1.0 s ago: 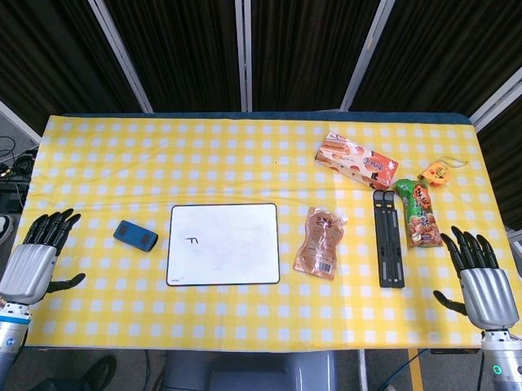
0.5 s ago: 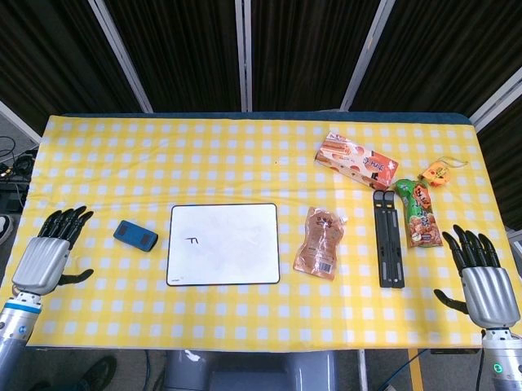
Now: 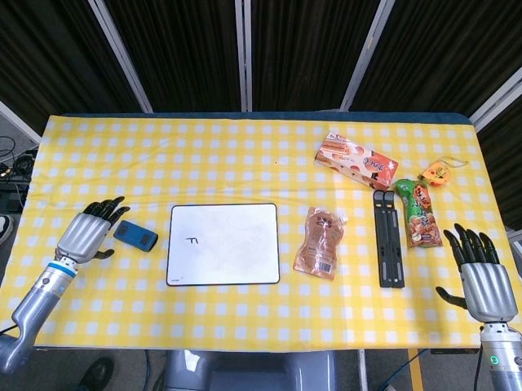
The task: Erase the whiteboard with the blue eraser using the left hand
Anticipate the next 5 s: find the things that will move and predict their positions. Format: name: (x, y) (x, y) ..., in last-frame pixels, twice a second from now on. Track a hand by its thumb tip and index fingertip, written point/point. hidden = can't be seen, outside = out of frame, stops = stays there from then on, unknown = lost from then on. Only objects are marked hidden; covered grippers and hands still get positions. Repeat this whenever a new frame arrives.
blue whiteboard eraser: (135, 235) (135, 235) (133, 238) (158, 236) (185, 238) (204, 246) (212, 250) (202, 239) (205, 243) (214, 253) (196, 231)
left robot hand: (113, 252)/(129, 209) (134, 252)/(151, 220) (132, 254)/(149, 227) (158, 253)/(170, 226) (186, 253)/(197, 227) (204, 260)/(215, 235) (212, 265)/(223, 240) (205, 253)/(214, 228) (206, 257)/(216, 232) (215, 266)/(226, 242) (199, 245)/(207, 222)
right robot hand: (437, 288)/(445, 231) (439, 288)/(448, 231) (439, 288)/(447, 231) (437, 288)/(445, 231) (439, 287)/(447, 231) (441, 287)/(449, 231) (442, 288)/(451, 231) (445, 287)/(454, 231) stops

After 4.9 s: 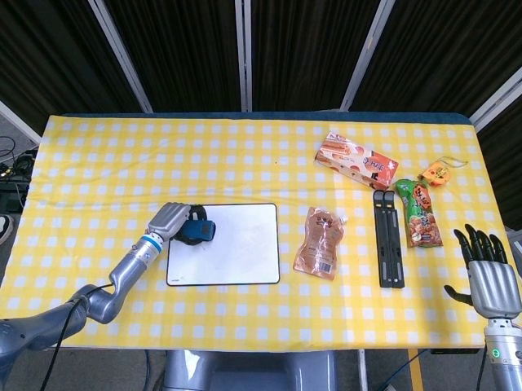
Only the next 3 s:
blue whiteboard eraser: (193, 229) (207, 241) (219, 258) (192, 237) (153, 229) (140, 234) (140, 234)
left robot hand: (196, 243)/(204, 219) (210, 255)/(219, 231) (220, 273)/(231, 248) (195, 251)/(203, 227) (156, 243)/(165, 218) (140, 244)/(157, 200) (121, 239)/(122, 185)

